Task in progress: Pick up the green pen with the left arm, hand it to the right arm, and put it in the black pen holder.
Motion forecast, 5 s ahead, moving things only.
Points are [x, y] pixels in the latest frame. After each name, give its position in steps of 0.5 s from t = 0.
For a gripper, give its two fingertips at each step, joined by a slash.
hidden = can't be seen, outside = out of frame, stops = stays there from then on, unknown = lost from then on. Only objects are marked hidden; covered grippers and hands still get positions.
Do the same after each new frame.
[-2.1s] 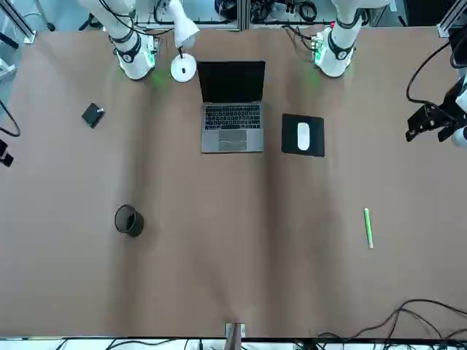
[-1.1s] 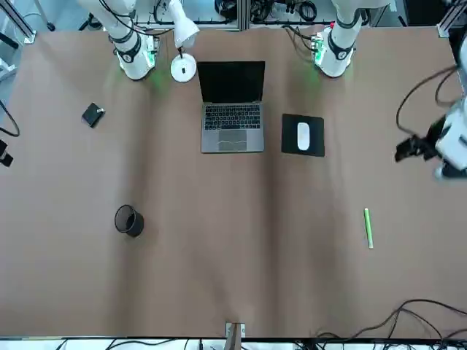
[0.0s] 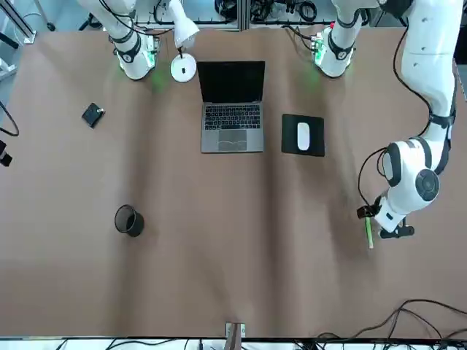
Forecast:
green pen: [369, 228] [369, 228] [369, 229] [367, 234] [345, 229] [309, 214] [269, 194] [249, 183] [235, 175] [220, 167] [216, 166]
left gripper: [8, 166]/[0, 168] [8, 166]/[0, 168] [8, 166]/[0, 168] [13, 171]/[0, 170] [37, 177]/[12, 170] [81, 181]/[56, 166] [139, 184]/[121, 164] [166, 184]/[151, 163] [185, 183]/[172, 162] [203, 182]/[193, 161] [207, 183]/[197, 162]
right gripper: [359, 217]/[379, 216] [358, 214]/[376, 212] [363, 213]/[369, 212] [362, 216]/[369, 216] [346, 210]/[353, 212] [316, 197]/[323, 202] [283, 181]/[288, 189] [264, 172]/[269, 180] [249, 165]/[253, 174] [234, 158]/[237, 167] [230, 157]/[232, 166]

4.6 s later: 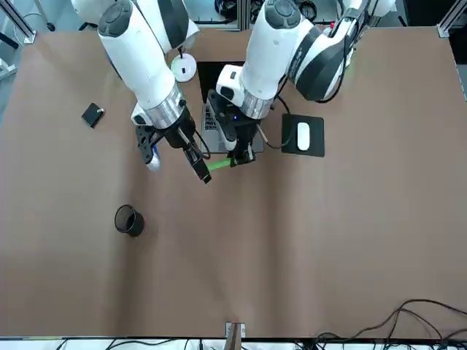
green pen: [217, 166] [216, 166] [215, 166] [215, 167] [209, 171] [181, 186] [139, 205] [120, 218] [116, 224] [115, 227] [119, 222]
left gripper: [207, 182]/[198, 161] [207, 183]/[197, 162] [206, 181]/[198, 164] [204, 179]/[200, 168] [199, 184]/[195, 173] [174, 200]/[168, 188] [136, 218]/[130, 208] [120, 228]/[115, 220] [116, 232]/[112, 224] [114, 234]/[111, 225] [119, 229]/[116, 220]
right gripper: [231, 157]/[233, 166] [229, 157]/[232, 166] [228, 157]/[231, 166] [228, 157]/[233, 169] [238, 154]/[245, 171] [278, 152]/[286, 170] [334, 153]/[350, 170] [367, 152]/[396, 162] [383, 146]/[415, 150] [390, 139]/[425, 139] [392, 134]/[426, 135]

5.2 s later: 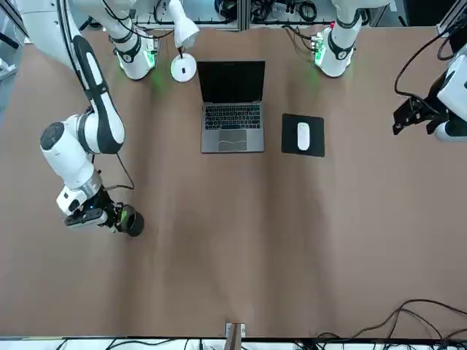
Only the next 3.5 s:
green pen: [121, 219] [125, 219] [128, 227] stops
left gripper: [122, 226]/[118, 218] [125, 225]/[122, 218] [117, 232]/[128, 212] [91, 220]/[114, 209] [39, 184]/[69, 180] [13, 154]/[47, 152] [1, 147]/[35, 147] [0, 146]/[29, 146]

